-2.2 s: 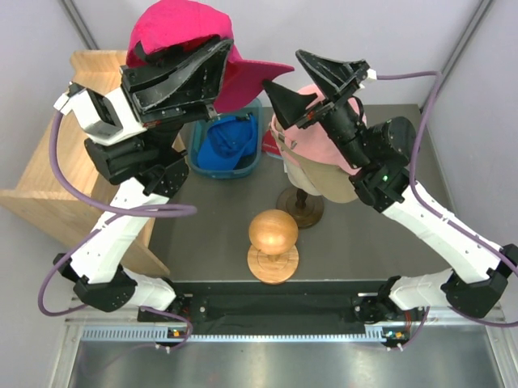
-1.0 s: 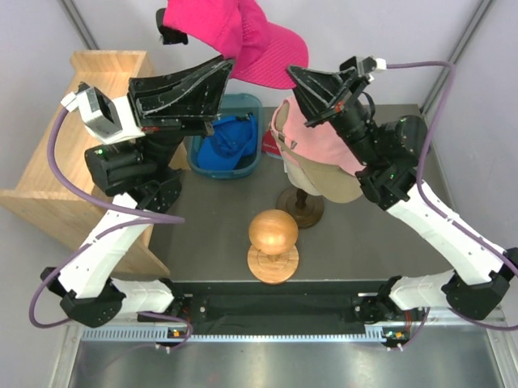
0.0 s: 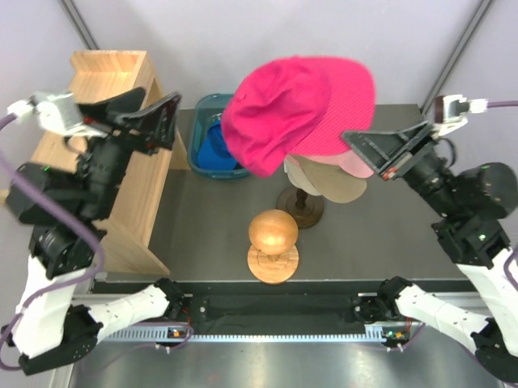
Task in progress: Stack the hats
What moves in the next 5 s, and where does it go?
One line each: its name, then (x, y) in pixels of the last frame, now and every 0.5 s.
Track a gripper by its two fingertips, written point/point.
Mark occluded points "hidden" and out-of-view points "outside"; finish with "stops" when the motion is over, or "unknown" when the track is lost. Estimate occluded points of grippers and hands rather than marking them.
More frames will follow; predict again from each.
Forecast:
magenta cap: (295, 112) (265, 179) (263, 216) (279, 228) (292, 235) (295, 236) (278, 240) stops
robot's left gripper: (147, 87)/(180, 92) (197, 83)/(232, 93) (208, 89)/(242, 102) (214, 95)/(247, 108) (227, 112)/(258, 125) (249, 157)/(272, 168) (248, 189)/(268, 200) (233, 165)/(260, 171) (224, 145)/(246, 145) (238, 139)/(256, 140) (239, 139)/(255, 139)
robot's right gripper: (343, 130)/(343, 130) (304, 187)/(304, 187) (299, 218)/(299, 218) (317, 231)/(317, 231) (330, 239)/(330, 239) (339, 244)/(340, 245) (339, 237)/(349, 250) (346, 232)/(356, 247) (358, 220)/(367, 236) (370, 214)/(376, 232) (377, 213)/(383, 232)

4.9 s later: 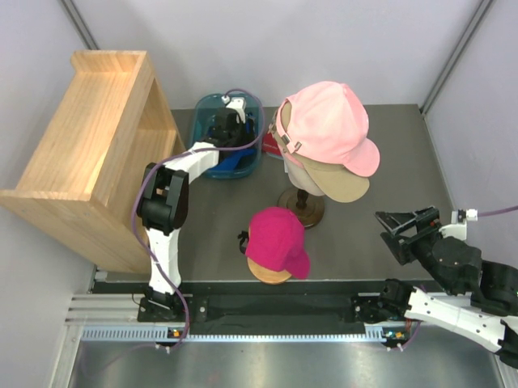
blue cap: (228, 143) (230, 142) (230, 126) (223, 73) (222, 37) (250, 34) (252, 39) (248, 42) (267, 48) (282, 60) (243, 119)
robot's left gripper: (239, 139)/(256, 139) (245, 145)/(252, 145) (248, 126)/(248, 126) (224, 55)/(224, 55) (194, 7)/(194, 7) (221, 1)/(221, 1) (226, 14)/(226, 14) (219, 21)/(219, 21) (222, 39)/(223, 38) (137, 66)/(163, 62) (127, 54)/(160, 53)
robot's right gripper: (377, 213)/(383, 232) (380, 213)/(386, 232) (385, 205)/(389, 224) (392, 178)/(391, 196) (338, 133)/(345, 148) (286, 107)/(289, 119) (286, 93)/(282, 102) (287, 73)/(285, 81) (299, 62)/(299, 62) (328, 68)/(328, 68) (277, 122)/(277, 122)

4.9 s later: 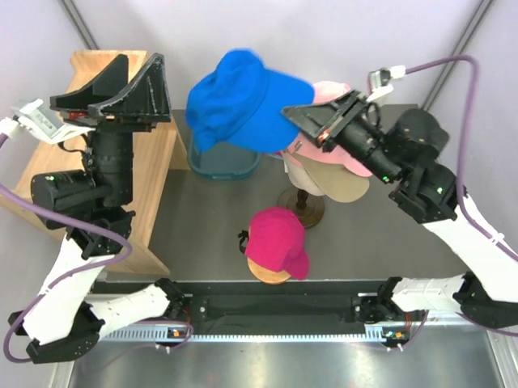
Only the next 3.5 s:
blue cap: (245, 103) (233, 192) (262, 217) (277, 228) (289, 238) (290, 243) (280, 246) (274, 247)
robot's left gripper: (126, 53)/(158, 53) (124, 63)/(156, 62) (136, 69)/(168, 68) (147, 71)/(181, 70) (155, 74)/(190, 74) (162, 78)/(197, 79) (174, 86)/(211, 89) (195, 123)/(229, 126)
robot's right gripper: (285, 110)/(285, 110) (273, 186)/(273, 186) (297, 213)/(297, 213) (318, 230)/(318, 230) (330, 244)/(330, 244) (334, 246)/(337, 256) (345, 229)/(358, 251) (398, 198)/(408, 222)

